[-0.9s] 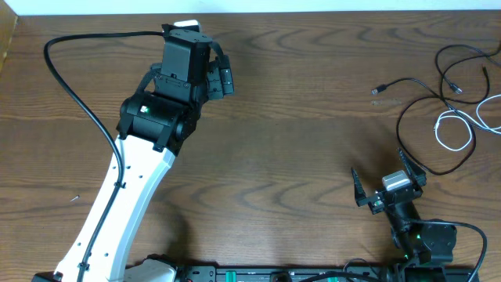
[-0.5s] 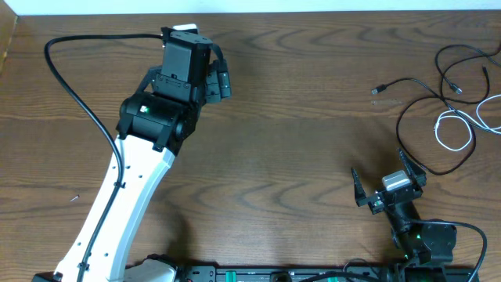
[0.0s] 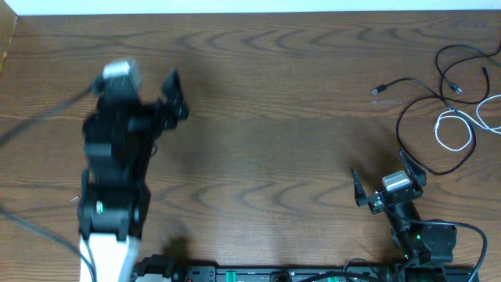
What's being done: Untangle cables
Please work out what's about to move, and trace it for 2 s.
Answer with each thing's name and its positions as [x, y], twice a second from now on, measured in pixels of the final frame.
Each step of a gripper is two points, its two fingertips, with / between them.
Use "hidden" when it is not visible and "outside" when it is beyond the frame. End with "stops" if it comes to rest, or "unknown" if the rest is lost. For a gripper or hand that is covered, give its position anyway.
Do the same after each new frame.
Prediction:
robot's left gripper: [132, 86]/[174, 79] [136, 149]/[174, 144] [139, 163]/[176, 157] stops

